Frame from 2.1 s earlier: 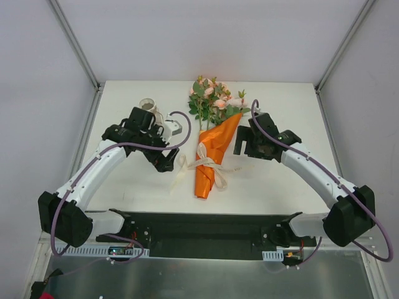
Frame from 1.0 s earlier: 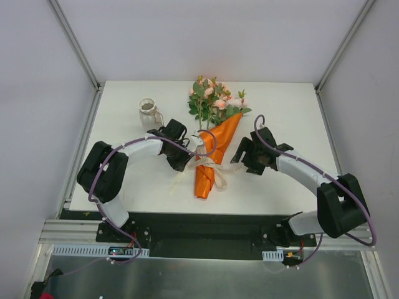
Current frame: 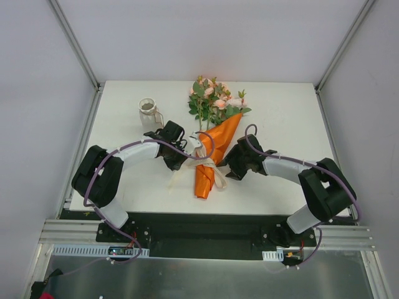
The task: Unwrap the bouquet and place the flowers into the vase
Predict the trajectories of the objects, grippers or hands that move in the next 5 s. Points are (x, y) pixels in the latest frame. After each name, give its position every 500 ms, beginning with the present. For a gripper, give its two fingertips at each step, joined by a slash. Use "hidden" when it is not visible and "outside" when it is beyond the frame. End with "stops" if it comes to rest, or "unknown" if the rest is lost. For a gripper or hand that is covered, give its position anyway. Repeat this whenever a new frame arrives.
cream ribbon: (203, 168) (202, 167) (200, 163) (195, 167) (194, 176) (204, 174) stops
orange wrapping paper: (214, 153) (214, 153) (224, 154) (227, 153) (233, 156) (233, 156) (233, 156) (233, 156) (232, 154) (229, 151) (212, 150)
pale pink rose stem: (227, 127) (227, 127) (233, 126) (235, 125) (235, 125) (235, 125) (235, 125) (235, 125) (235, 123) (235, 121) (233, 125)
leafy peach rose stem: (199, 125) (199, 125) (205, 126) (207, 126) (207, 126) (207, 126) (207, 126) (207, 126) (206, 124) (206, 122) (200, 124)
robot's left gripper: (179, 168)/(179, 169) (176, 166)/(176, 166) (156, 152)/(156, 152) (105, 156)/(105, 156) (73, 159)/(97, 163) (87, 144)/(110, 150) (99, 155)/(121, 161) stops
robot's right gripper: (218, 166)/(226, 175) (224, 166)/(224, 166) (249, 154)/(249, 154) (277, 149)/(277, 149) (289, 141)/(310, 154) (223, 169)/(243, 157) (222, 203)/(231, 182) (223, 200)/(230, 180) (218, 194)/(226, 176) (217, 185)/(217, 184) (209, 178)/(219, 170)

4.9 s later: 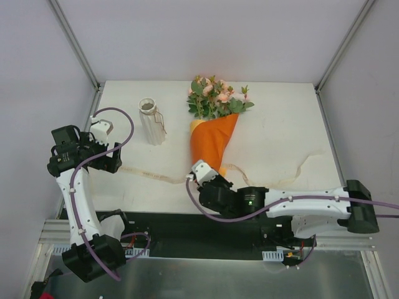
orange wrapping paper: (212, 148) (211, 154) (211, 154) (212, 154) (215, 156) (218, 158) (222, 160) (229, 164) (232, 166) stops
robot's left gripper: (98, 155)/(120, 162) (98, 155)/(120, 162) (98, 155)/(120, 162) (99, 155)/(121, 163) (99, 156)/(121, 164) (99, 156)/(121, 163) (99, 154)/(121, 162) (144, 146)/(158, 164) (195, 130)/(205, 145) (206, 139)/(214, 152) (209, 147)/(210, 148)
robot's right gripper: (209, 177)/(213, 174) (208, 194)/(224, 177) (206, 203)/(215, 183) (197, 191)/(204, 173) (195, 171)/(200, 165) (221, 156)/(226, 154) (228, 155)/(255, 156) (281, 113)/(309, 127) (259, 117)/(282, 123) (258, 110)/(279, 117) (256, 111)/(276, 118)

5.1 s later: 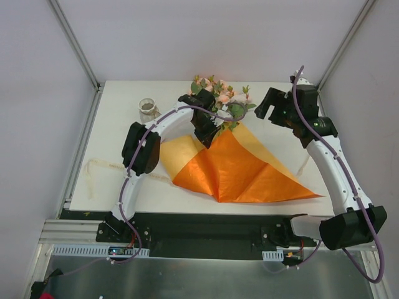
orange wrapping paper: (232, 166) (232, 168) (232, 170) (228, 173) (225, 179) (224, 196) stops
pale pink rose stem: (234, 126) (234, 126) (234, 126) (234, 126) (234, 126) (234, 126) (234, 126) (234, 126) (234, 126) (234, 127) (217, 89)
robot's left gripper: (210, 147)/(210, 148) (213, 138)/(213, 138) (201, 173)/(201, 175) (192, 166)/(186, 190) (187, 128)/(193, 155) (169, 124)/(182, 147) (133, 129)/(152, 146) (119, 126)/(141, 137) (120, 128)/(141, 139) (121, 132)/(142, 144) (109, 127)/(133, 136)
robot's right gripper: (256, 110)/(276, 117) (258, 109)/(277, 115) (250, 119)/(265, 122) (231, 164)/(241, 162) (233, 211)/(240, 206) (231, 155)/(246, 151) (226, 138)/(237, 137) (228, 137)/(238, 137) (225, 134)/(234, 134) (229, 135)/(230, 135) (239, 115)/(239, 115)

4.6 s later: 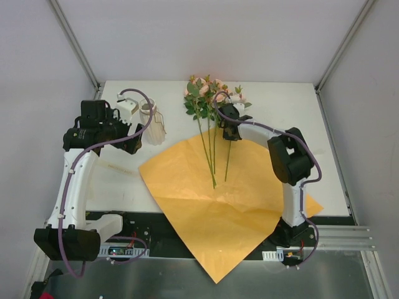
pale pink rose stem: (234, 127) (211, 75) (170, 47) (139, 39) (140, 48) (139, 68) (139, 80) stops
peach rose stem: (219, 121) (219, 121) (219, 121) (219, 121) (219, 121) (219, 121) (219, 121) (219, 121) (219, 121) (220, 121) (222, 99)
robot's left gripper: (120, 133)/(141, 145) (105, 125)/(128, 131) (104, 138)/(125, 138) (106, 144)/(127, 145) (106, 143)/(126, 145) (103, 142)/(124, 144) (101, 139)/(123, 141) (103, 137)/(124, 140) (106, 140)/(126, 144) stops
robot's right gripper: (231, 137)/(232, 137) (232, 100)/(232, 100) (152, 62)/(153, 61) (137, 50)/(138, 49) (136, 68)/(137, 68) (138, 100)/(149, 90) (176, 102)/(194, 94) (209, 131)/(224, 128) (213, 131)/(225, 130) (216, 131)/(221, 131) (220, 131)/(220, 131)

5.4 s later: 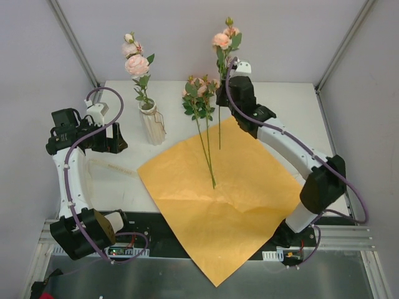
peach rose stem: (224, 72) (156, 44) (139, 42) (129, 43) (132, 67) (134, 92) stops
robot's right gripper: (217, 91)/(217, 91) (155, 68)/(155, 68) (132, 70)/(132, 69) (130, 64)/(130, 63) (138, 86)/(138, 86) (143, 95)/(158, 80) (199, 94)/(217, 93) (211, 117)/(229, 118) (206, 123)/(222, 123) (205, 125)/(218, 126) (204, 129)/(214, 129)

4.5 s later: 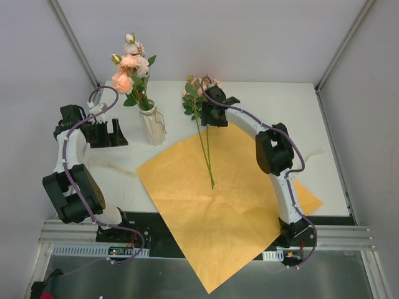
long peach rose stem: (208, 122) (208, 122) (209, 121) (211, 101) (187, 55) (163, 32) (155, 34) (155, 33) (152, 39) (149, 50) (158, 64)
robot's left gripper: (109, 144)/(127, 142) (110, 142)/(127, 140) (109, 134)/(125, 132) (95, 140)/(112, 135) (97, 145)/(114, 140) stops
robot's right gripper: (205, 125)/(218, 126) (205, 130)/(214, 130) (209, 129)/(211, 129) (213, 124)/(213, 124) (190, 53)/(190, 53) (160, 36)/(160, 36) (153, 45)/(153, 45) (155, 40)/(155, 40) (152, 43)/(152, 42) (148, 57)/(148, 57) (144, 92)/(157, 83)

